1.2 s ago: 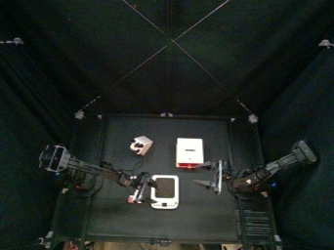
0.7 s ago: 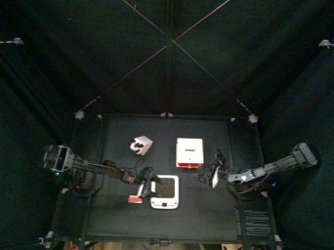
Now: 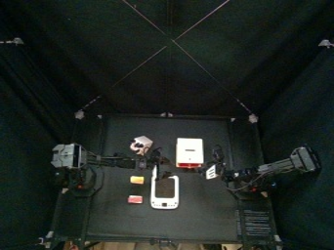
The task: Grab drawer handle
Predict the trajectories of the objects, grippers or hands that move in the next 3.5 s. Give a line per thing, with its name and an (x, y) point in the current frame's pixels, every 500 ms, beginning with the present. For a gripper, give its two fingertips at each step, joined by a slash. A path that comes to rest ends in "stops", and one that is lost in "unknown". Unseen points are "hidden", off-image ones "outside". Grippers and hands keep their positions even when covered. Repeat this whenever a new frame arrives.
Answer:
robot's left gripper: (174, 164)/(174, 174) (179, 148)/(181, 157) (180, 144)/(182, 150) stops
robot's right gripper: (196, 168)/(204, 165) (195, 172)/(204, 169) (192, 167)/(201, 166) (191, 168)/(200, 167) (187, 170)/(197, 169) (186, 166)/(196, 166) stops

